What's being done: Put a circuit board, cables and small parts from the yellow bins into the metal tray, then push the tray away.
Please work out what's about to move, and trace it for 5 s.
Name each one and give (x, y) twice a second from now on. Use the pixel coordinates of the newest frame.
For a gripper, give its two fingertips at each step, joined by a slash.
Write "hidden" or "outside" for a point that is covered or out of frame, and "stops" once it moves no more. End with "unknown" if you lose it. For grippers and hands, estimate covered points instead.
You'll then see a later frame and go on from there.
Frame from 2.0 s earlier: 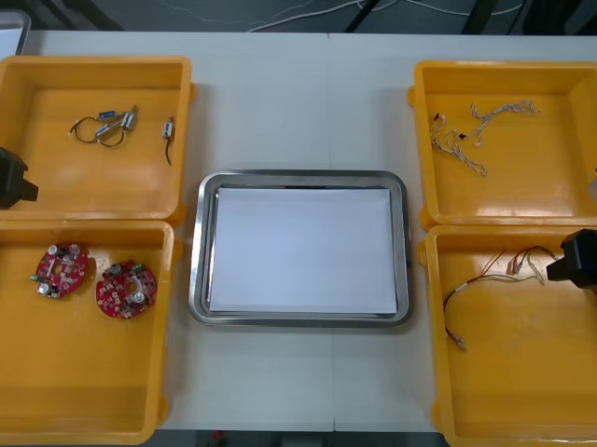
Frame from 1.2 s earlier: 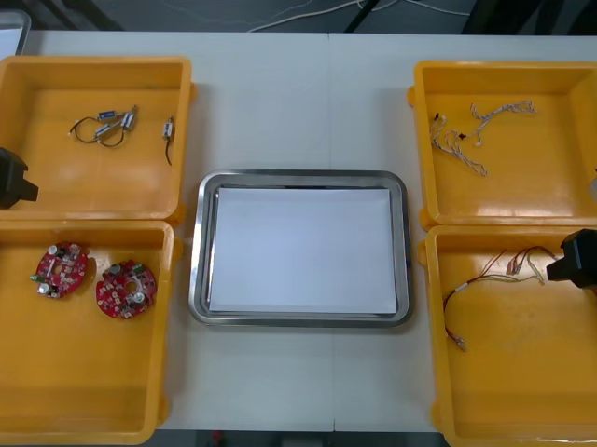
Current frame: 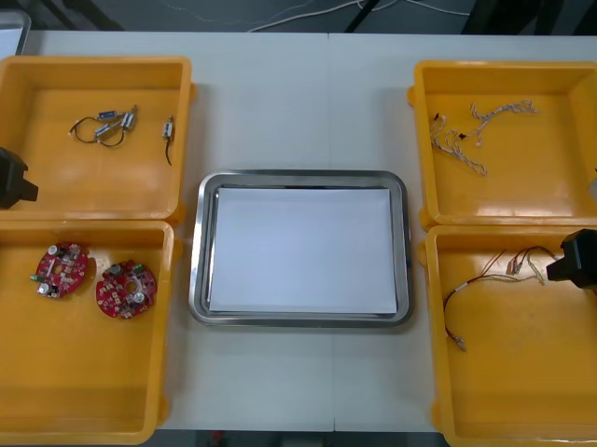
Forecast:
robot's left gripper: (34, 194)/outside (34, 194)/outside (34, 194)/outside (34, 194)/outside (34, 194)/outside (41, 206)/(5, 205) (36, 236)/outside (17, 257)/outside (33, 268)/outside (51, 268)/(16, 268) (47, 272)/(16, 256)
robot's right gripper: (549, 276)/(584, 280) (549, 276)/(584, 280) (549, 276)/(584, 280) (549, 276)/(584, 280) (549, 276)/(584, 280) (554, 291)/(590, 296) (563, 281)/outside (544, 275)/(571, 301) (522, 274)/(541, 304) (493, 258)/(512, 286) (475, 260)/(493, 287)

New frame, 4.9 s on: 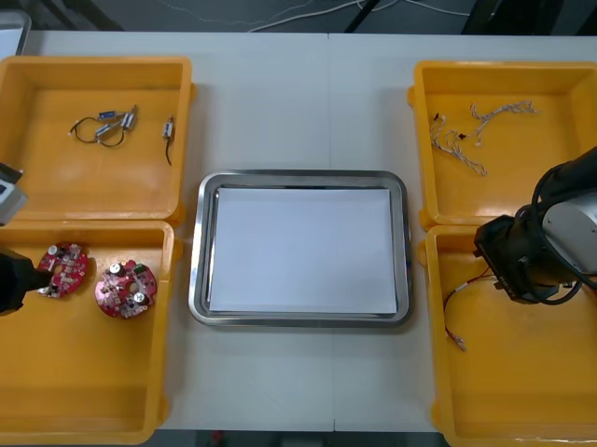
multicoloured cable harness: (471, 293) (471, 293) (471, 293) (471, 293) (471, 293) (472, 297) (489, 307) (505, 314) (513, 317) stops
robot's left gripper: (48, 277)/(16, 263) (34, 261)/(16, 234) (7, 254)/outside (7, 246)/outside outside outside outside (14, 284)/(4, 256) (28, 293)/(19, 264) (35, 296)/(26, 268) (30, 298)/(20, 270)
robot's right gripper: (477, 257)/(495, 284) (464, 264)/(482, 290) (462, 276)/(479, 303) (458, 282)/(475, 308) (456, 280)/(474, 306) (464, 292)/(464, 293) (484, 301)/(485, 302) (517, 304)/(517, 305) (537, 320)/(537, 321) (523, 310)/(548, 337) (517, 305)/(542, 332)

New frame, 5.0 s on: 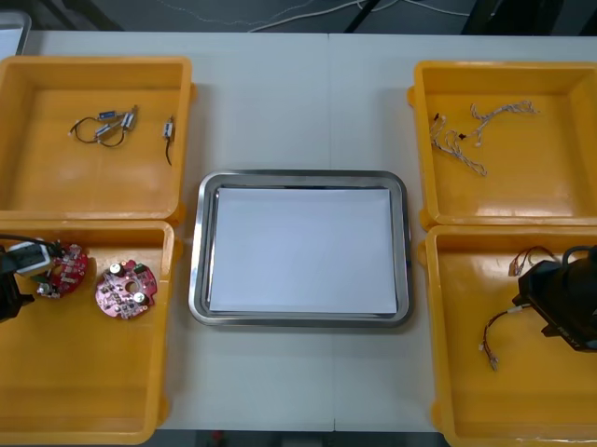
round red circuit board: (61, 270) (61, 270) (62, 270) (64, 269) (65, 269) (66, 269) (69, 268) (68, 268) (33, 288) (9, 289) (0, 285)
multicoloured cable harness: (517, 319) (517, 319) (517, 319) (517, 319) (517, 319) (517, 319) (514, 312) (514, 312) (519, 299) (539, 286) (545, 272)
robot's left gripper: (30, 298)/(20, 270) (38, 299)/(29, 272) (40, 293)/(32, 271) (36, 283)/(36, 282) (38, 284)/(38, 283) (44, 288)/(42, 281) (46, 287)/(45, 284) (48, 291)/(47, 288) (13, 314)/(12, 310) outside outside
robot's right gripper: (517, 305)/(542, 332) (504, 285)/(521, 315) (503, 284)/(516, 315) (505, 286)/(516, 317) (500, 295)/(511, 325) (499, 293)/(510, 323) (503, 305)/(504, 306) (506, 309)/(507, 309) (514, 300)/(514, 300) (539, 286)/(540, 287) (544, 278)/(545, 278)

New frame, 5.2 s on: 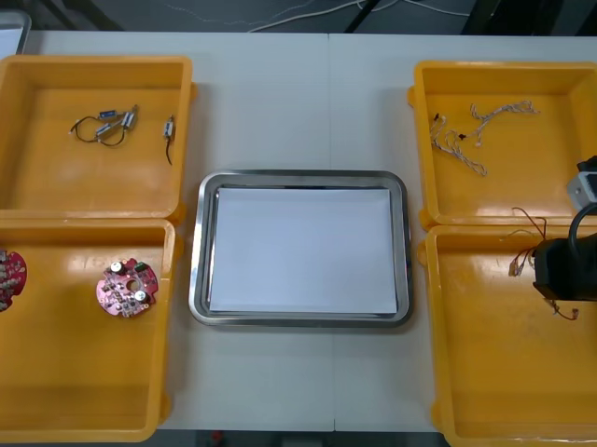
round red circuit board: (0, 281) (3, 232) (34, 222) (68, 232) (99, 229) (129, 227) (167, 222) (208, 238) (235, 262) (253, 271) (247, 270)
multicoloured cable harness: (544, 265) (526, 258) (513, 248) (509, 244) stops
robot's left gripper: outside outside (4, 250)/(2, 246) (43, 265)/(41, 261) (86, 263)/(82, 261) (119, 260)/(115, 258) (168, 256)/(164, 255) (212, 269)/(208, 267) (235, 296)/(231, 295) (254, 303)/(250, 302) (247, 302)/(243, 300)
robot's right gripper: (544, 275)/(545, 275) (533, 274)/(534, 274) (518, 259)/(519, 259) (514, 252)/(515, 252) stops

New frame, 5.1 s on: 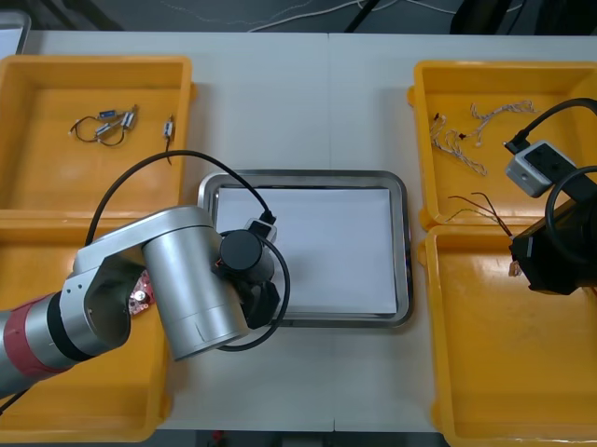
multicoloured cable harness: (508, 243) (508, 243) (508, 243) (508, 244) (492, 252) (452, 260) (404, 265) (356, 270) (344, 275) (342, 280) (339, 285)
robot's left gripper: (248, 298)/(244, 297) (248, 296)/(245, 295) (260, 303)/(232, 291) (252, 287)/(221, 274) (191, 242)/(157, 234) (145, 184)/(107, 182) (110, 169)/(73, 164) (106, 147)/(71, 143) (87, 130)/(53, 120) (103, 122)/(70, 116) (101, 122)/(69, 117)
robot's right gripper: (514, 252)/(515, 251) (514, 252)/(515, 251) (514, 252)/(515, 251) (514, 252)/(515, 251) (505, 268)/(506, 267) (452, 270)/(453, 269) (406, 279)/(406, 278) (354, 282)/(355, 281) (345, 285)/(345, 284) (348, 289)/(348, 288) (345, 303)/(350, 274)

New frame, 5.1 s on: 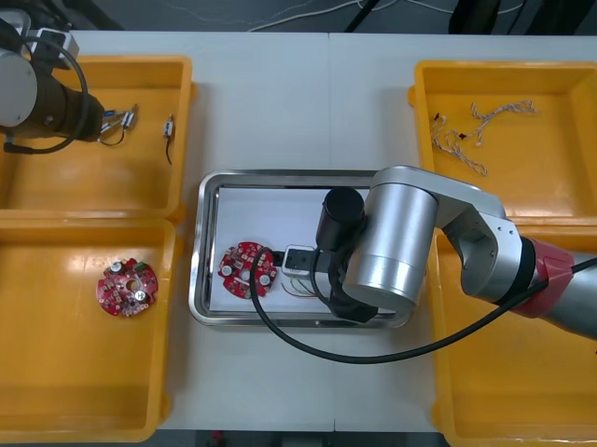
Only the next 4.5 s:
silver resistor with black wire: (95, 129) (95, 129) (95, 129) (95, 129) (95, 129) (95, 129) (92, 127) (84, 122) (74, 120) (62, 124)
robot's left gripper: (98, 124)/(66, 119) (99, 125)/(71, 111) (100, 132)/(75, 118) (108, 131)/(84, 116) (110, 133)/(86, 118) (113, 133)/(98, 124) (112, 135)/(104, 130) (112, 128)/(105, 124) (97, 123)/(90, 118) (81, 133)/(73, 127)
robot's right gripper: (343, 304)/(349, 274) (354, 292)/(361, 260) (366, 256)/(377, 223) (430, 234)/(448, 208) (472, 211)/(501, 196) (488, 195)/(518, 187) (492, 166)/(518, 155) (476, 157)/(501, 146) (466, 168)/(489, 157) (460, 168)/(471, 163)

